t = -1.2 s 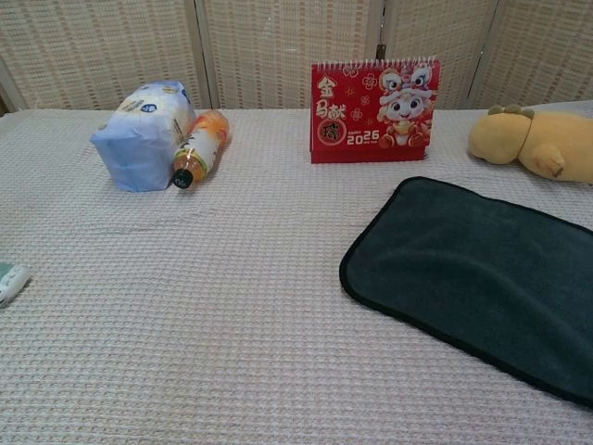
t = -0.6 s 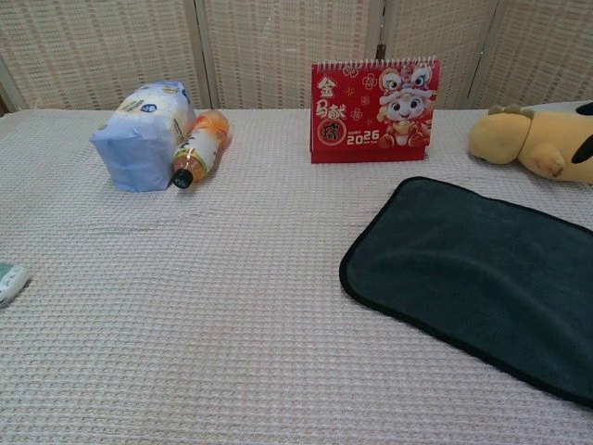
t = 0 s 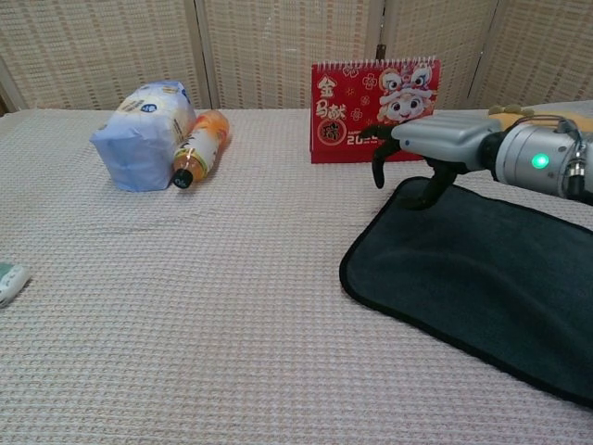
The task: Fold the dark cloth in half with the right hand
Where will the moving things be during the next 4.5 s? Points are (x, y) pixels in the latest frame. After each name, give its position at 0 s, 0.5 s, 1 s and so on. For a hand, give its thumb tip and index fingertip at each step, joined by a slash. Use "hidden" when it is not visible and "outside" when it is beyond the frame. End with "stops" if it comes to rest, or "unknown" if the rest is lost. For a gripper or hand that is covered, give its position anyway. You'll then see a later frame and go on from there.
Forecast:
dark cloth with yellow underside: (496, 276) (496, 276) (496, 276) (497, 276) (506, 281) (519, 289) (531, 296) (537, 300) stops
right robot hand: (403, 204)/(380, 186) (385, 221)/(364, 205) (382, 229)/(367, 218) (397, 229)/(389, 219) (443, 245)/(438, 235) (514, 278)/(506, 267) (576, 308)/(569, 296) (591, 318)/(591, 306) (591, 318)/(591, 302) outside

